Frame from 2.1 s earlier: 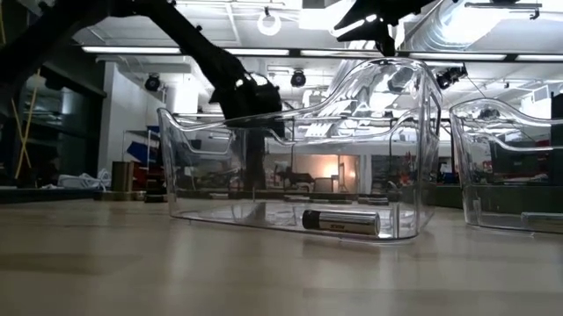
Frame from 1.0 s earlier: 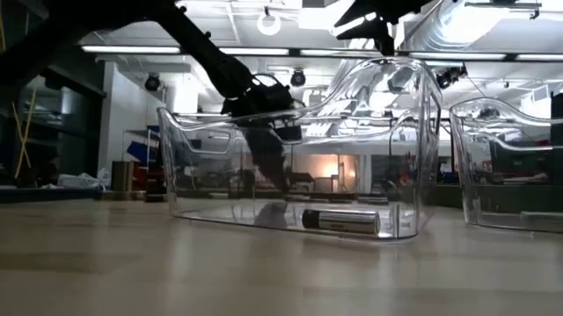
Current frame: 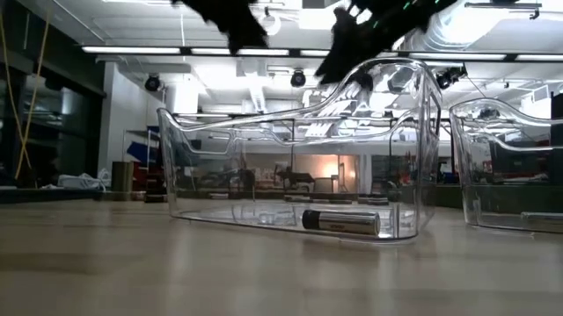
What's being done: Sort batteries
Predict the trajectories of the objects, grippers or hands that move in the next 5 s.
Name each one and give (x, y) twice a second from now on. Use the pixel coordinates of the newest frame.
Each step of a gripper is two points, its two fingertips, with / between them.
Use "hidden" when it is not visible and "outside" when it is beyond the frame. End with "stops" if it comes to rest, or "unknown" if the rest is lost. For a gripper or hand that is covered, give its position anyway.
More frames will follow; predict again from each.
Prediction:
silver and black battery: (310, 198) (310, 198) (310, 198) (306, 177) (295, 102) (252, 169) (217, 211) (208, 212) stops
silver and black battery: (379, 203) (379, 203) (379, 203) (379, 203) (379, 203) (379, 203) (379, 203) (380, 204) (318, 109) (298, 95) (297, 135)
robot's left gripper: (267, 48)/(266, 39) (228, 31)/(228, 16) (216, 52)/(217, 37) (211, 38)/(212, 24) (210, 54)/(213, 41) (213, 57)/(215, 44) (213, 57)/(215, 45) (212, 58)/(215, 45) (209, 59)/(213, 47) (206, 69)/(210, 60) (209, 71)/(212, 60)
robot's right gripper: (314, 81)/(318, 88) (292, 165)/(295, 168) (298, 207)/(302, 207) (307, 183)/(308, 184) (312, 84)/(311, 87) (327, 77)/(321, 106) (368, 182)/(377, 186) (382, 214)/(390, 215) (309, 114)/(309, 115) (301, 96)/(301, 100) (321, 90)/(323, 112)

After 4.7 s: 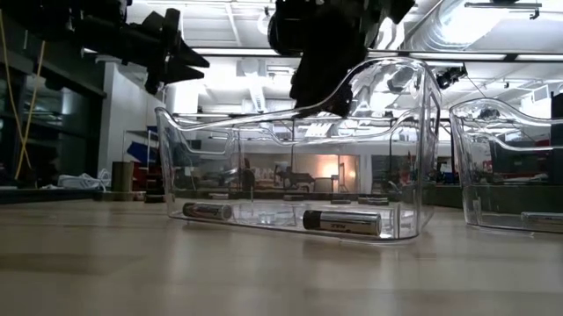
silver and black battery: (304, 113) (293, 149) (282, 185) (272, 220) stops
silver and black battery: (547, 220) (547, 220) (547, 220) (547, 220) (547, 220) (544, 220) (498, 149) (389, 68) (314, 123) (302, 162) (291, 202)
robot's left gripper: (205, 75)/(210, 66) (212, 67)/(215, 54) (216, 55)/(218, 40) (216, 60)/(217, 46) (215, 60)/(217, 46) (215, 61)/(217, 47) (215, 61)/(217, 48) (214, 66)/(216, 53) (194, 109)/(200, 98) (152, 183)/(157, 184) (161, 209)/(164, 210)
robot's right gripper: (298, 103)/(299, 119) (344, 80)/(343, 94) (494, 79)/(485, 99) outside/(550, 179) outside/(557, 214) outside/(556, 239) (540, 175)/(538, 175) (351, 65)/(350, 65) (304, 68)/(303, 84) (300, 42)/(302, 51) (309, 45)/(312, 55)

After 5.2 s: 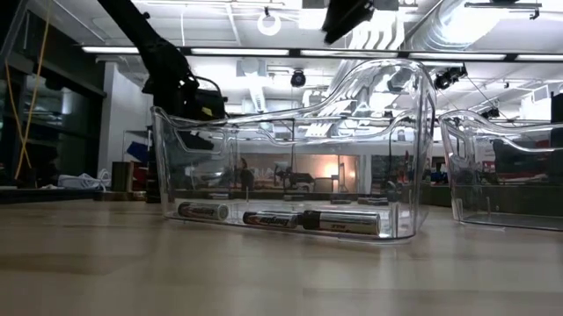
clear plastic bin: (298, 162) (298, 162) (298, 162) (295, 162) (289, 162) (284, 162) stops
clear plastic bin: (515, 174) (515, 174) (515, 174) (493, 174) (390, 172) (264, 169) (225, 169) stops
silver and black battery: (340, 222) (340, 222) (340, 222) (335, 222) (326, 223) stops
silver and black battery: (203, 212) (203, 212) (203, 212) (199, 212) (192, 212) (187, 212) stops
silver and black battery: (270, 220) (270, 220) (270, 220) (265, 220) (258, 220) stops
silver and black battery: (286, 218) (286, 218) (286, 218) (281, 218) (273, 218) stops
small dark battery: (156, 198) (220, 111) (257, 58) hidden hidden hidden (202, 130) (216, 180) (220, 197) stops
robot's left gripper: (170, 201)/(170, 201) (236, 105)/(236, 103) (251, 18)/(251, 16) outside outside outside (202, 85)/(203, 84) (216, 132)/(220, 129) (185, 70)/(191, 64) (164, 89)/(172, 81) (163, 72)/(169, 62)
robot's right gripper: (325, 35)/(328, 45) outside/(415, 15) (541, 103)/(541, 103) (434, 185)/(434, 185) (304, 164)/(304, 164) (205, 124)/(205, 124) (286, 78)/(286, 78) (320, 47)/(320, 47) (265, 110)/(265, 110) (355, 139)/(355, 139) (363, 183)/(376, 186)

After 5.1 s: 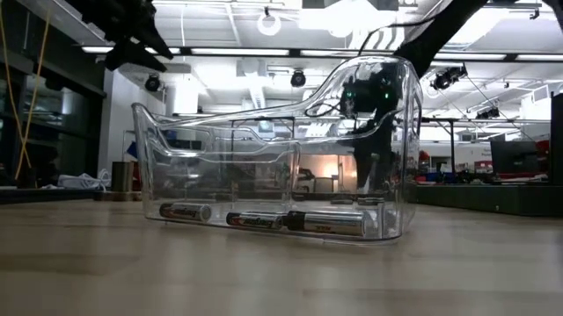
small dark battery: (376, 201) (376, 201) (354, 179) (265, 140) (248, 199) stops
small dark battery: (369, 200) (369, 200) (369, 200) (369, 200) (370, 200) (371, 201) (358, 183) (289, 94) (255, 198) stops
robot's left gripper: (166, 71)/(172, 60) (180, 56)/(187, 44) (185, 44)/(191, 32) (188, 51)/(194, 39) stops
robot's right gripper: (359, 189)/(373, 192) (374, 207)/(382, 206) (342, 153)/(343, 153) (264, 123)/(270, 132) (350, 130)/(357, 138) (371, 198)/(376, 198) (382, 210)/(382, 210) (284, 94)/(285, 95) (289, 95)/(296, 101) (372, 184)/(380, 185) (387, 209)/(389, 209)

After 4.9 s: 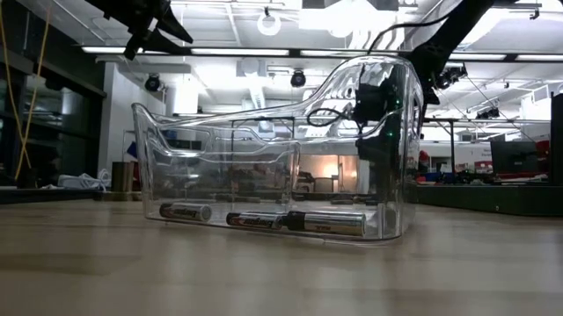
small dark battery: (342, 201) (342, 201) (342, 201) (342, 201) (342, 201) (339, 165) (296, 130) (249, 166) (245, 198) stops
small dark battery: (365, 199) (365, 199) (365, 199) (365, 199) (365, 199) (365, 199) (365, 199) (365, 199) (365, 199) (365, 199) (357, 181)
robot's left gripper: (186, 53)/(192, 43) (202, 55)/(207, 44) (205, 82)/(208, 67) (202, 74)/(205, 59) (200, 83)/(204, 69) (199, 87)/(203, 72) (198, 89)/(203, 75) (198, 89)/(203, 75) (198, 90)/(202, 77) (196, 96)/(201, 83) (194, 102)/(200, 88)
robot's right gripper: (385, 211)/(392, 211) (309, 115)/(309, 115) (268, 117)/(272, 123) (334, 141)/(339, 144) (341, 186)/(336, 184) (355, 211)/(355, 211) (290, 106)/(291, 106) (271, 114)/(278, 117) (357, 171)/(367, 173) (359, 204)/(365, 203) (361, 206)/(362, 206)

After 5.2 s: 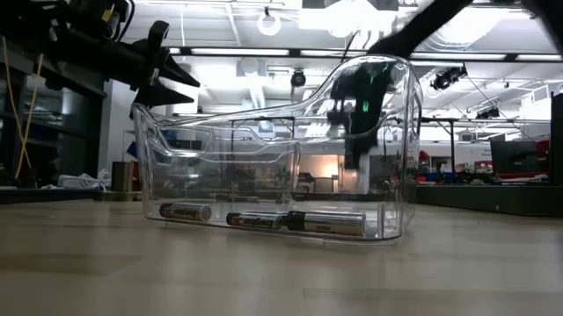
clear plastic bin: (225, 169) (225, 169) (225, 169) (225, 169) (246, 169) (259, 169) stops
small dark battery: (220, 197) (220, 197) (220, 197) (220, 197) (239, 197) (251, 197) stops
small dark battery: (248, 199) (248, 199) (248, 199) (248, 199) (267, 200) (280, 200) stops
small dark battery: (255, 198) (255, 198) (255, 198) (255, 198) (276, 199) (289, 199) stops
small dark battery: (245, 198) (245, 198) (245, 198) (245, 198) (263, 199) (274, 199) stops
small dark battery: (351, 169) (262, 105) (262, 198) (262, 198) (281, 199) (294, 199) stops
copper and black battery: (138, 196) (138, 196) (138, 196) (138, 196) (138, 196) (138, 196) (138, 196) (138, 196) (138, 196) (186, 136) (245, 195)
robot's left gripper: (195, 100)/(200, 87) (196, 98)/(200, 85) (170, 118)/(174, 114) (118, 156)/(118, 156) (169, 180)/(169, 180) (182, 165)/(182, 165) (149, 194)/(149, 194) (150, 198)/(156, 199) (152, 203)/(153, 204) (196, 131)/(196, 131) (242, 133)/(247, 127)
robot's right gripper: (350, 173)/(350, 173) (261, 104)/(262, 107) (258, 119)/(268, 130) (281, 142)/(281, 142) (307, 104)/(307, 104) (327, 70)/(327, 70) stops

